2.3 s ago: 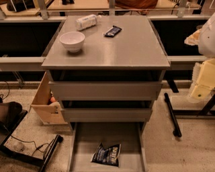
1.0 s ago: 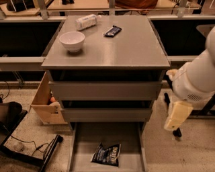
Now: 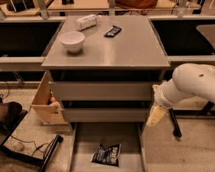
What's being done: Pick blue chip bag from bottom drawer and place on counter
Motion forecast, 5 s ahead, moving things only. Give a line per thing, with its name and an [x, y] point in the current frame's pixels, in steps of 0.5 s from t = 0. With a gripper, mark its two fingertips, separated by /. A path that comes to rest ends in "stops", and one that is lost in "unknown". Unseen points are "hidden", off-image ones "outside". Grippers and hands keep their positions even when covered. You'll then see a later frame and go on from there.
robot gripper with yellow fingers: [148, 125]/[153, 86] [142, 129]/[148, 92] [127, 141]/[134, 109] [121, 147]/[128, 117] [117, 150]/[125, 121] [115, 155]/[121, 128] [114, 160]/[119, 134] [113, 161]/[118, 137] [109, 159]/[113, 143] [109, 155]/[112, 147] [110, 152]/[111, 148]

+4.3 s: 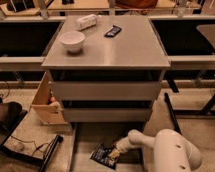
blue chip bag: [105, 156] [104, 153] [105, 150] [107, 146] [111, 138] [116, 131] [117, 129] [117, 128] [121, 120] [130, 111] [135, 95]
robot gripper with yellow fingers: [109, 156]/[112, 146] [109, 153]/[111, 147] [110, 150]/[111, 146] [111, 146]/[112, 142] [116, 138]/[117, 134] [121, 131]/[122, 127] [122, 128]/[123, 124] [122, 127]/[123, 123] [127, 119]/[128, 114] [136, 109]/[137, 104] [140, 93]/[141, 87]

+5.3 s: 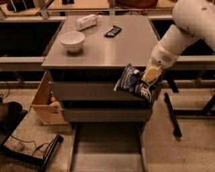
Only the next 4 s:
blue chip bag: [136, 83] [140, 61] [144, 43] [139, 40] [131, 41] [131, 42] [131, 43] [133, 44] [134, 44]
robot gripper with yellow fingers: [142, 80]/[143, 74] [145, 57]/[146, 52] [149, 41]/[150, 35] [144, 39]/[145, 34] [136, 42]/[138, 37] [135, 43]/[138, 37] [135, 44]/[138, 36] [132, 51]/[142, 30] [131, 54]/[145, 24]

